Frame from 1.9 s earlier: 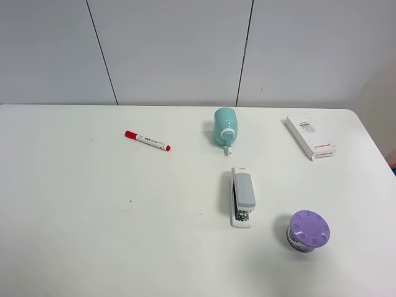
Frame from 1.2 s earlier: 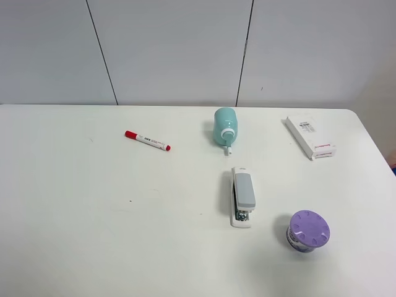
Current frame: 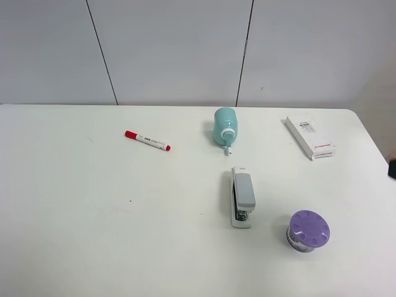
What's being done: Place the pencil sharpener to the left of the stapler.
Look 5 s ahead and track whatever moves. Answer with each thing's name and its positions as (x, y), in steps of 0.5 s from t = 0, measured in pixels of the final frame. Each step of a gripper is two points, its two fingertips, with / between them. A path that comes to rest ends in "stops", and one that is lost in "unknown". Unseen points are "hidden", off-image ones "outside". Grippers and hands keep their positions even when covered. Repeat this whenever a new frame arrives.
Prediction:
black robot gripper: outside outside (242, 70)/(290, 77) (221, 99)/(264, 104) (217, 110)/(258, 115) (212, 119)/(251, 123) (208, 128)/(244, 131) (211, 131)/(240, 134) stops

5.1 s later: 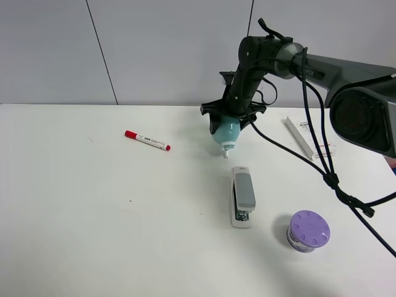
teal bottle-shaped pencil sharpener: (226, 129) (220, 135) (216, 138) (212, 132) (195, 138) (180, 143) (187, 153) (202, 167) (204, 175) (204, 178) (203, 183)
black robot gripper: (212, 134)/(239, 131) (206, 138)/(232, 138) (203, 141)/(229, 143) (197, 133)/(225, 137) (180, 141)/(209, 140) (165, 150)/(195, 142) (171, 163)/(200, 150) (186, 179)/(215, 162) (189, 187)/(218, 170) (189, 190)/(216, 173) (189, 194)/(214, 177)

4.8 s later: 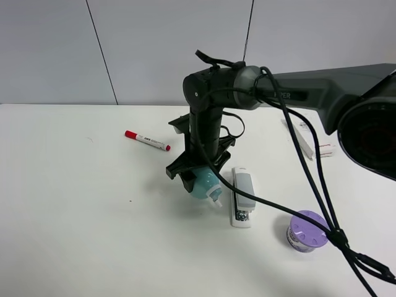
black robot gripper: (189, 192)/(215, 175) (187, 198)/(214, 180) (189, 199)/(215, 180) (190, 199)/(215, 180) (185, 202)/(220, 178) outside outside outside outside outside outside

